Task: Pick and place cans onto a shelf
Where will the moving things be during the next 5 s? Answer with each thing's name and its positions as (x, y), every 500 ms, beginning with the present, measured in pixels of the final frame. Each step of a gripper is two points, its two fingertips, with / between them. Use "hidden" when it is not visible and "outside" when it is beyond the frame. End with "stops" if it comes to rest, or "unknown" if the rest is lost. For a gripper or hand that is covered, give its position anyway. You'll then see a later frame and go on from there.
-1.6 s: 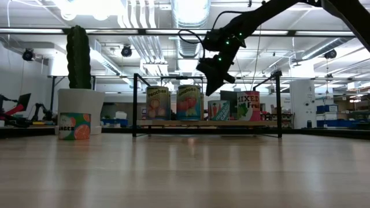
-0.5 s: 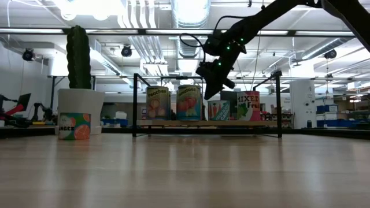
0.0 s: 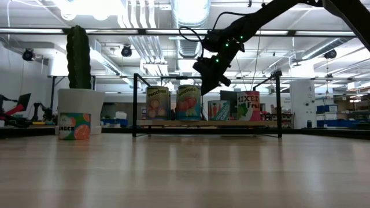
robot's left gripper: outside outside outside outside outside outside outside outside outside outside (137, 18)/(137, 17)
robot's right gripper: (201, 95)/(201, 95) (198, 99)/(198, 99) (197, 98)/(197, 98) (196, 97)/(196, 97) (202, 84)/(202, 84) (211, 80)/(211, 80) (206, 91)/(206, 91) (202, 90)/(202, 90) (205, 78)/(205, 78) (214, 51)/(214, 51) outside

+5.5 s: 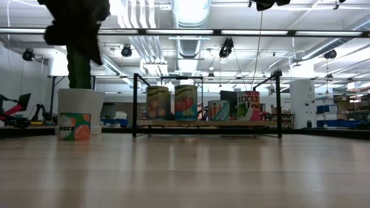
oranges can: (75, 126) (75, 126) (75, 126) (75, 126) (74, 126) (82, 115) (108, 87) (162, 27) (209, 19) (219, 33) (217, 70)
robot's left gripper: (100, 66)/(100, 66) (73, 93)/(73, 93) (81, 97)/(88, 98) (82, 101)/(99, 103) (66, 115)/(83, 120) (68, 119)/(81, 123) (100, 85)/(115, 80) (156, 31)/(166, 15) (202, 19)/(210, 9) (212, 32)/(222, 26) (211, 66)/(221, 66)
robot's right gripper: outside outside outside outside (250, 0)/(250, 0) (250, 0)/(250, 0) (255, 1)/(254, 1) (262, 4)/(261, 5) outside outside outside

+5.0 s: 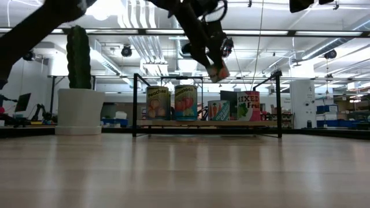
oranges can: (217, 70) (216, 82) (214, 95) (212, 105) (212, 110) stops
robot's left gripper: (211, 66)/(221, 66) (204, 87)/(214, 88) (207, 87)/(217, 88) (206, 93)/(216, 95) (206, 95)/(216, 97) (207, 93)/(218, 95) (246, 42)/(257, 39) (221, 26)/(228, 16) (160, 30)/(158, 16) (137, 2)/outside (115, 5)/(114, 5)
robot's right gripper: outside outside outside outside outside outside outside outside outside outside (261, 5)/(261, 5)

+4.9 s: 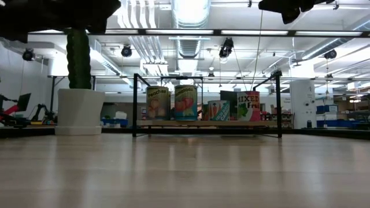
robot's left gripper: (118, 4)/(118, 3) (107, 10)/(106, 10) (100, 18)/(100, 18) (95, 12)/(95, 12) stops
robot's right gripper: (261, 5)/(261, 5) (261, 4)/(261, 4) (259, 13)/(259, 13) (251, 26)/(251, 27) (236, 48)/(236, 48) (216, 83)/(216, 83) (210, 100)/(210, 100) (211, 104)/(211, 104) (216, 107)/(216, 107) (215, 107)/(215, 107) (216, 94)/(216, 94)

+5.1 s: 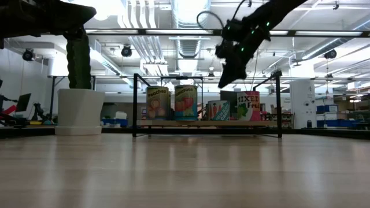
robot's left gripper: (95, 11)/(95, 11) (97, 9)/(97, 9) (98, 11)/(98, 11) (98, 11)/(98, 11) (98, 11)/(98, 11) (99, 12)/(99, 12) (105, 18)/(105, 18) (106, 33)/(106, 33) (105, 34)/(105, 34) (105, 35)/(105, 35) (125, 20)/(125, 20)
robot's right gripper: (219, 88)/(219, 88) (207, 54)/(207, 54) (201, 89)/(201, 89) (199, 95)/(199, 95) (198, 94)/(198, 94) (202, 75)/(202, 75) (227, 39)/(227, 39) (273, 29)/(272, 29) (295, 20)/(295, 20) (305, 15)/(304, 15) (308, 13)/(308, 13)

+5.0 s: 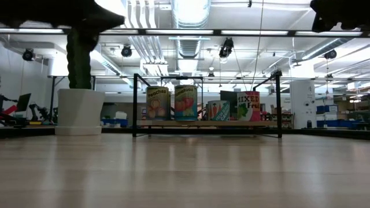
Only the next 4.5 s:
robot's left gripper: (125, 20)/(125, 20) (158, 62)/(158, 62) (161, 76)/(161, 76) (160, 83)/(160, 83) (160, 88)/(160, 88) (161, 88)/(161, 88) (164, 75)/(164, 75) (148, 13)/(148, 13) (106, 7)/(106, 7) (85, 13)/(85, 13)
robot's right gripper: (308, 13)/(308, 13) (308, 12)/(308, 12) (309, 15)/(308, 15) (308, 15)/(308, 15) (307, 16)/(307, 16) (307, 16)/(307, 16) (307, 16)/(307, 16) (313, 15)/(312, 15) (314, 18)/(314, 18) (314, 22)/(314, 22)

